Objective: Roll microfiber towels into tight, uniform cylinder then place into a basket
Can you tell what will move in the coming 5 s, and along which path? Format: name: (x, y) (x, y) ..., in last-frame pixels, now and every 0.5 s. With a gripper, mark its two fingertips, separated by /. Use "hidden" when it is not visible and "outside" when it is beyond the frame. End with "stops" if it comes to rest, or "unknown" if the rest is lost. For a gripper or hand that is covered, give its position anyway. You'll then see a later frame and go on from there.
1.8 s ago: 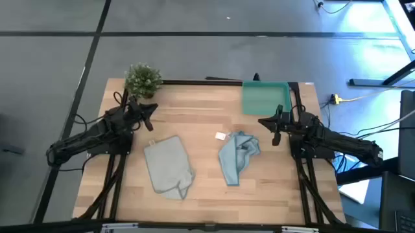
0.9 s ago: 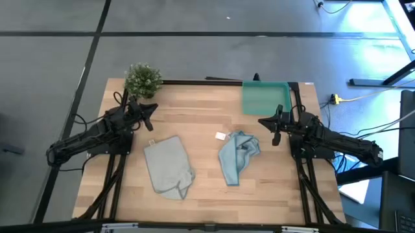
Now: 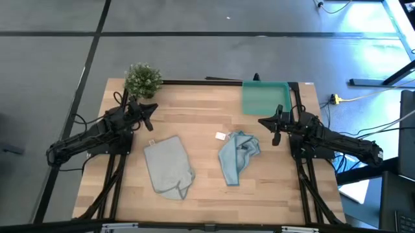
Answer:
robot's left gripper: (158, 104)/(159, 105) (158, 104)/(159, 105) (157, 101)/(158, 102) (151, 96)/(151, 96) (151, 124)/(151, 124) (150, 139)/(150, 139) (147, 144)/(150, 144) (149, 145)/(152, 146) (150, 146)/(153, 147) (151, 149)/(151, 149) (161, 136)/(161, 136)
robot's right gripper: (258, 121)/(258, 120) (259, 118)/(259, 118) (259, 117)/(259, 116) (265, 110)/(265, 110) (262, 107)/(262, 107) (257, 101)/(257, 101) (256, 110)/(256, 110) stops

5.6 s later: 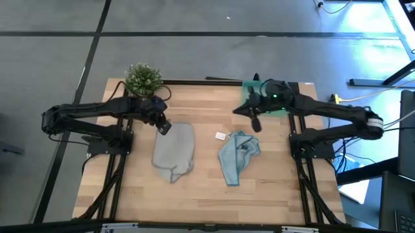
gray microfiber towel: (174, 151) (174, 148) (176, 145) (178, 141) (180, 138) (182, 141) (182, 139) (184, 135) (186, 131) (186, 128) (186, 124)
robot's left gripper: (168, 122)/(168, 122) (170, 120)/(170, 120) (178, 117)/(178, 117) (181, 112)/(181, 112) (182, 110)/(182, 110) (185, 118)/(185, 118) (187, 114)/(187, 114) (185, 110)/(185, 110) (181, 102)/(181, 102) (177, 97)/(177, 97) (175, 95)/(175, 95)
robot's right gripper: (231, 112)/(231, 112) (212, 110)/(212, 108) (195, 116)/(194, 112) (188, 117)/(187, 113) (189, 119)/(188, 115) (191, 120)/(189, 116) (195, 124)/(192, 121) (195, 125)/(192, 122) (195, 125)/(192, 121) (197, 125)/(196, 121) (203, 125)/(202, 121)

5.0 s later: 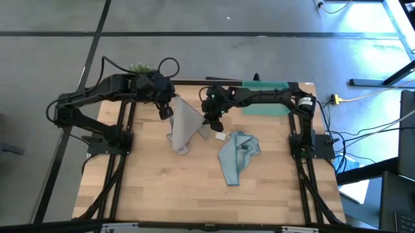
gray microfiber towel: (186, 124) (186, 124) (184, 123) (183, 122) (183, 119) (184, 111) (185, 102) (179, 102) (171, 108) (182, 116) (193, 122)
robot's left gripper: (175, 95)/(175, 95) (175, 94)/(175, 94) (175, 94)/(175, 94) (174, 94)/(174, 94) (174, 94)/(174, 94) (162, 83)/(162, 83) (157, 82)/(157, 82) (149, 95)/(149, 95) (150, 95)/(150, 95) (163, 121)/(163, 121) (177, 134)/(177, 134)
robot's right gripper: (203, 124)/(202, 121) (205, 130)/(206, 127) (205, 133)/(206, 130) (203, 127)/(205, 124) (203, 123)/(203, 123) (211, 101)/(211, 101) (215, 78)/(215, 78) (196, 82)/(196, 82) (191, 73)/(191, 73) (209, 95)/(209, 95) (223, 112)/(223, 112)

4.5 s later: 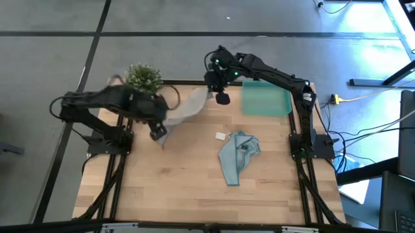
gray microfiber towel: (182, 115) (193, 122) (194, 126) (195, 130) (196, 133) (196, 135) (197, 139) stops
robot's left gripper: (162, 119)/(162, 119) (176, 133)/(176, 133) (184, 146)/(184, 146) (187, 150)/(187, 150) (190, 147)/(191, 150) (167, 138)/(169, 140) (158, 151)/(159, 153) (170, 165)/(171, 167) (160, 162)/(161, 164) stops
robot's right gripper: (207, 94)/(207, 94) (222, 111)/(222, 111) (229, 124)/(229, 124) (229, 128)/(228, 127) (227, 135)/(225, 132) (209, 144)/(208, 141) (213, 135)/(213, 132) (211, 122)/(212, 119) (209, 143)/(208, 140) stops

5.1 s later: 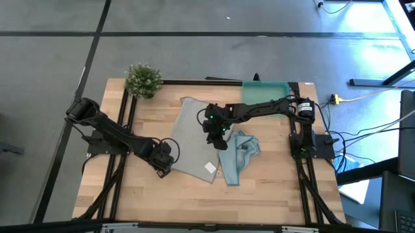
robot's left gripper: (160, 161)/(161, 164) (161, 160)/(162, 162) (164, 160)/(164, 160) (167, 154)/(167, 154) (158, 142)/(158, 142) (155, 146)/(155, 146) (155, 145)/(155, 148) (163, 157)/(164, 159) stops

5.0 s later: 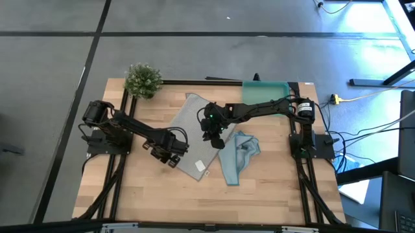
robot's left gripper: (161, 158)/(163, 160) (159, 161)/(159, 161) (140, 150)/(140, 150) (140, 148)/(142, 150) (130, 144)/(133, 147) (161, 147)/(164, 149) (160, 151)/(163, 153) (172, 153)/(175, 155) (171, 124)/(174, 125) (181, 103)/(184, 104) (182, 101)/(185, 102)
robot's right gripper: (204, 141)/(203, 138) (203, 140)/(203, 138) (204, 141)/(204, 138) (204, 141)/(204, 138) (205, 139)/(204, 136) (212, 138)/(212, 135) (215, 125)/(215, 122) (215, 119)/(215, 116) (214, 133)/(214, 130) (217, 126)/(217, 123) (216, 126)/(216, 124)

